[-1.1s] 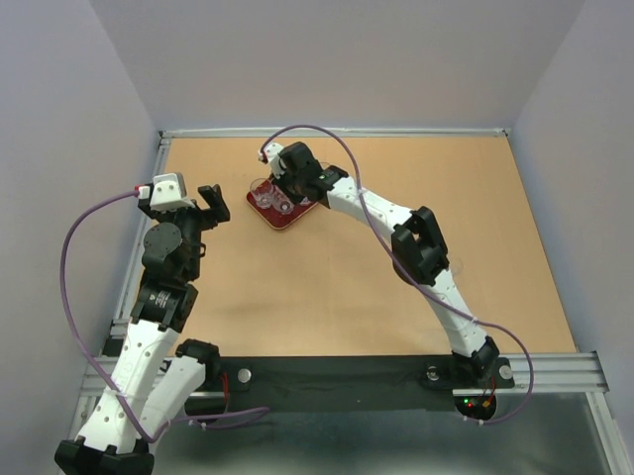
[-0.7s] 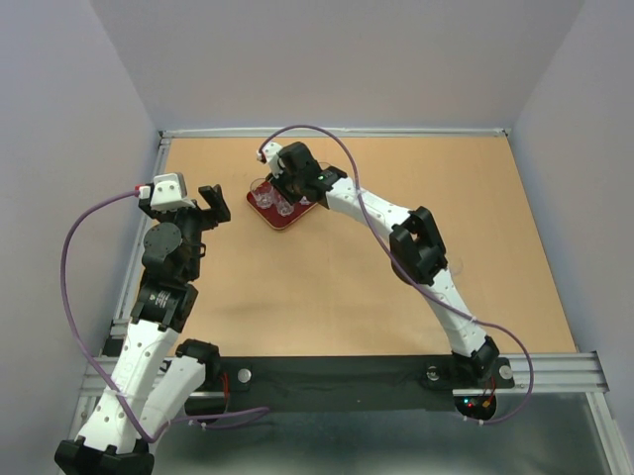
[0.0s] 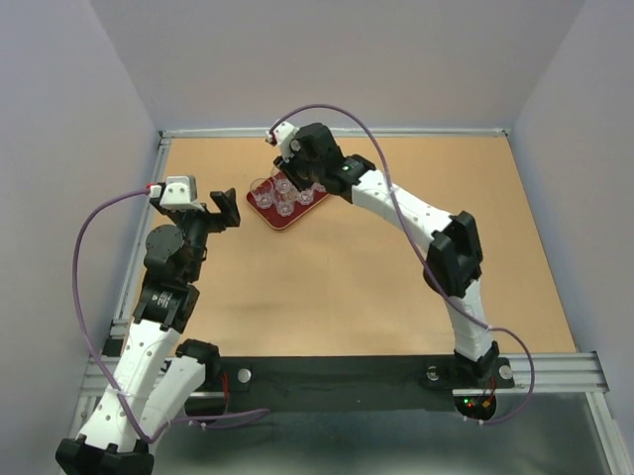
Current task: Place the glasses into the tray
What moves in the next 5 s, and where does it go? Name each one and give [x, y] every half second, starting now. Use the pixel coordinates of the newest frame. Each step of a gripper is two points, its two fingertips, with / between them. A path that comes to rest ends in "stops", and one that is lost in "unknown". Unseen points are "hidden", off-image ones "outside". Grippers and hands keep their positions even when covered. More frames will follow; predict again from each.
clear drinking glass: hidden [449, 267] [449, 267] [449, 267] [445, 265] [440, 262] [418, 253] [336, 224] [277, 209] stops
robot's left gripper: [195, 189]/[232, 188] [255, 191]/[284, 201] [368, 235]/[391, 245] [430, 249]/[454, 257] [438, 252]/[455, 259] [438, 260]/[440, 261] [419, 248]/[421, 249] [315, 224]/[317, 223] [266, 208]/[268, 207] [263, 214]/[265, 213] [265, 214]/[267, 213]
robot's right gripper: [290, 177]/[298, 168] [389, 175]/[398, 168] [454, 215]/[464, 213] [459, 214]/[469, 213] stops

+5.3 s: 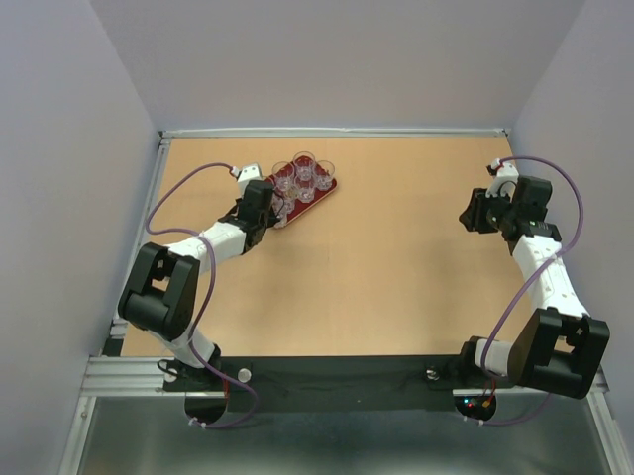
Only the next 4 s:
robot's left gripper: [265, 213]/[267, 213] [266, 212]/[268, 212] [267, 207]/[269, 207] [268, 211]/[270, 210] [262, 213]/[275, 209] [245, 185]/[273, 178] [194, 189]/[231, 181] [181, 208]/[219, 199] [180, 208]/[218, 200]
robot's right gripper: [460, 217]/[471, 216] [460, 217]/[471, 216] [460, 217]/[471, 216] [460, 217]/[471, 216] [460, 217]/[471, 216] [460, 217]/[471, 216] [454, 213]/[482, 209] [486, 190]/[523, 199] [493, 196]/[530, 208]

